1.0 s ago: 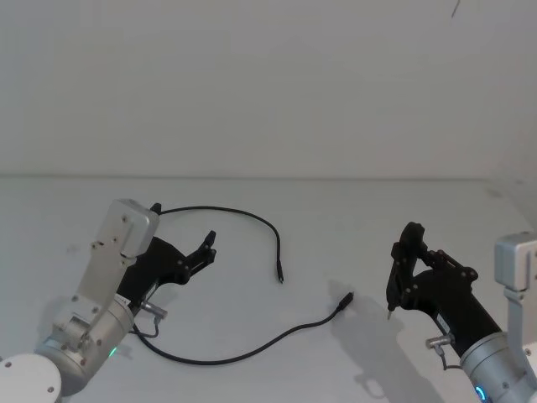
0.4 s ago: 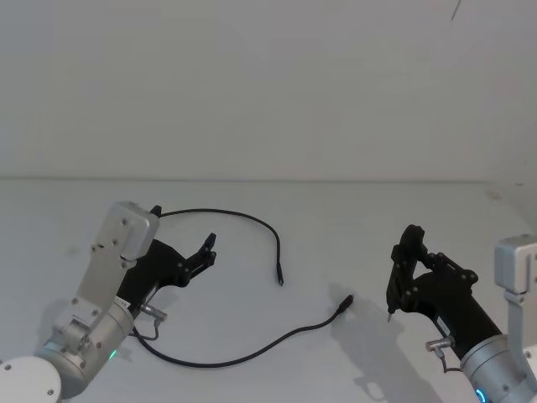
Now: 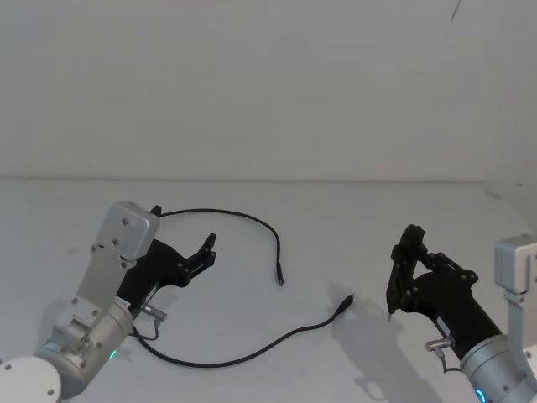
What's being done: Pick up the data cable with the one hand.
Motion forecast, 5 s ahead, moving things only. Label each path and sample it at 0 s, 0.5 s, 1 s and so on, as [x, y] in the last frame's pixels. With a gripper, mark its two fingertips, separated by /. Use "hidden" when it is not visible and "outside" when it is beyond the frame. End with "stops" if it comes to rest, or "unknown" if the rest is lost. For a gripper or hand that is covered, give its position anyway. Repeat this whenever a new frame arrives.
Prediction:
black data cable: [215, 286] [215, 286] [215, 286] [215, 286] [215, 286] [215, 286] [215, 286] [215, 286] [215, 283] [214, 281] [213, 275]
black voltage tester pen: [402, 266] [402, 266] [402, 266] [402, 266] [402, 266] [402, 266] [402, 266] [402, 265] [402, 262] [405, 257] [422, 216]
robot's left gripper: [159, 204]/[212, 232] [172, 206]/[222, 238] [197, 219]/[241, 256] [231, 249]/[268, 288] [260, 285]/[293, 324] [272, 296]/[304, 337] [276, 305]/[308, 347] [280, 316]/[306, 350] [286, 328]/[298, 342] [289, 334]/[291, 336] [292, 312]/[294, 316]
robot's right gripper: [398, 250]/[414, 246] [398, 250]/[414, 246] [398, 250]/[414, 246] [398, 250]/[414, 246] [398, 250]/[414, 246] [398, 250]/[414, 246] [398, 250]/[414, 246] [398, 250]/[414, 246] [398, 250]/[414, 246] [401, 246]/[417, 241] [421, 197]/[437, 194]

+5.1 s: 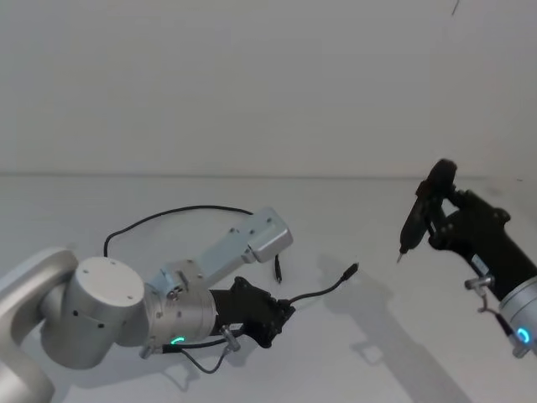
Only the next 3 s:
black voltage tester pen: [426, 206] [435, 183] [426, 177] [412, 178] [401, 180] [396, 182] [393, 183]
robot's left gripper: [291, 304]/[294, 308] [291, 292]/[293, 295] [290, 287]/[293, 290] stops
robot's right gripper: [426, 184]/[442, 181] [435, 162]/[450, 159] [426, 154]/[440, 152] [412, 159]/[425, 156] [400, 160]/[413, 158] [395, 162]/[407, 160] [392, 163]/[404, 161]

